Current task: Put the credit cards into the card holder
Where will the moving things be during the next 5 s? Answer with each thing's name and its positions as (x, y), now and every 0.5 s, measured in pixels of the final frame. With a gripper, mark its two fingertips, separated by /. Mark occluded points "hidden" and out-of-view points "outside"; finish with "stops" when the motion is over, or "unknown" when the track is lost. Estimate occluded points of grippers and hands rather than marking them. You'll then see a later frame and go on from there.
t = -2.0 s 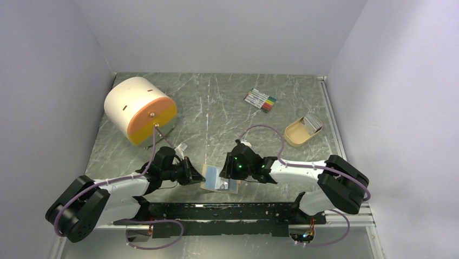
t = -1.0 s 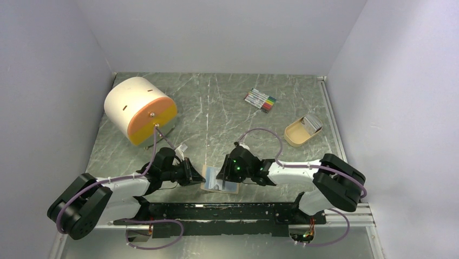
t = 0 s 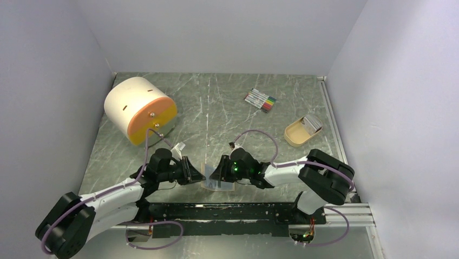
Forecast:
robot's right gripper: (210, 177)/(215, 178) (215, 174)/(221, 174) (216, 174)/(219, 174) (215, 174)/(217, 174) (215, 174)/(217, 174) (215, 174)/(218, 174) (224, 166)/(232, 166) (233, 139)/(242, 140) (272, 112)/(284, 112) (300, 125)/(311, 122) (305, 126)/(316, 121)

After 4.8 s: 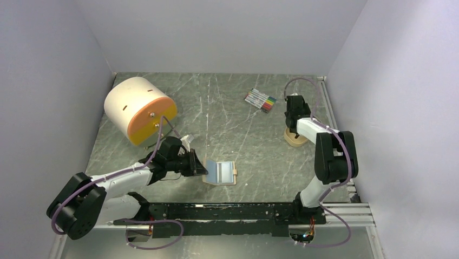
light grey credit card: hidden hidden hidden hidden hidden hidden (240, 142) (233, 151) (220, 166) (219, 159) hidden
robot's right gripper: (302, 127)/(313, 123) (305, 126)/(315, 121) (309, 125)/(315, 121) (310, 124)/(314, 122) (311, 120)/(311, 120) (298, 117)/(298, 116) (258, 125)/(258, 125) (231, 158)/(231, 158) (222, 164)/(223, 164) (221, 160)/(221, 160) (261, 110)/(262, 110)

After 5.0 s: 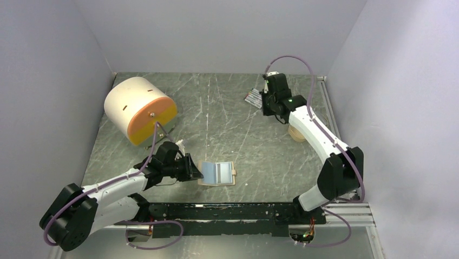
credit card with black stripe: hidden hidden hidden hidden (316, 125) (316, 125) (316, 125) (315, 126) (307, 130) (303, 132) (303, 132)
robot's right gripper: (266, 110)/(267, 110) (304, 124)/(304, 124) (307, 125)/(308, 125) (308, 123)/(308, 123) (309, 122)/(309, 122) (310, 122)/(310, 122) (309, 122)/(309, 122) (313, 123)/(314, 123) (310, 127)/(313, 126) (313, 121)/(320, 119) (313, 121)/(321, 118)

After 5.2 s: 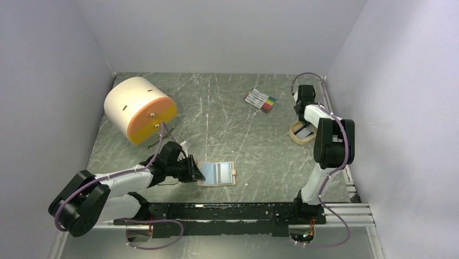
light grey credit card: hidden hidden hidden hidden hidden hidden (249, 117) (220, 150) (215, 163) (217, 165) (218, 166)
robot's right gripper: (311, 123)/(319, 119) (314, 123)/(320, 119) (315, 122)/(319, 119) (317, 120)/(320, 118) (307, 120)/(307, 120) (283, 112)/(283, 112) (250, 117)/(250, 117) (222, 153)/(223, 153) (219, 164)/(219, 164) stops

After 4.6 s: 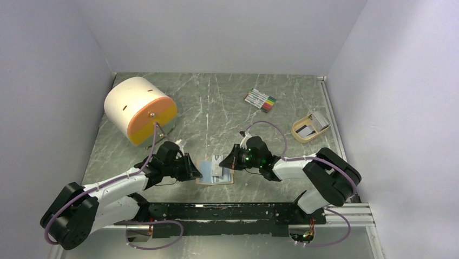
robot's right gripper: (220, 164)/(220, 164) (221, 164)/(222, 165) (222, 164)/(222, 164) (222, 164)/(222, 164) (221, 167)/(221, 167) (219, 167)/(219, 167) (219, 171)/(219, 171) (220, 172)/(220, 172) (218, 172)/(218, 172) stops

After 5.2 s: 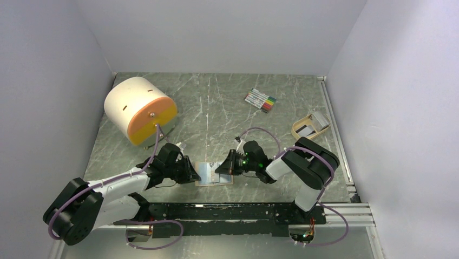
tan card holder with blue sleeves: (214, 174) (214, 174) (214, 174) (215, 173) (215, 173) (216, 173) (222, 172) (223, 172) (224, 171) stops
light grey credit card: (214, 172) (212, 173) (214, 172) (215, 172) (213, 173) (214, 173) (220, 171) (221, 171) (222, 170) stops
robot's left gripper: (198, 179)/(200, 178) (198, 179)/(200, 178) (198, 179)/(200, 178) (199, 178)/(201, 177) (199, 178)/(201, 177) (199, 177)/(201, 176) (200, 176)/(201, 176) (202, 178)/(207, 176) (207, 175)/(210, 173) (211, 173)/(211, 173) (211, 175)/(211, 175)
robot's right gripper: (216, 171)/(216, 171) (214, 172)/(215, 172) (215, 171)/(217, 171) (217, 170)/(220, 170) (215, 172)/(217, 173) (212, 173)/(216, 174) (217, 171)/(223, 172) (218, 172)/(223, 172) (218, 172)/(223, 172) (218, 171)/(224, 172) (222, 170)/(229, 170)

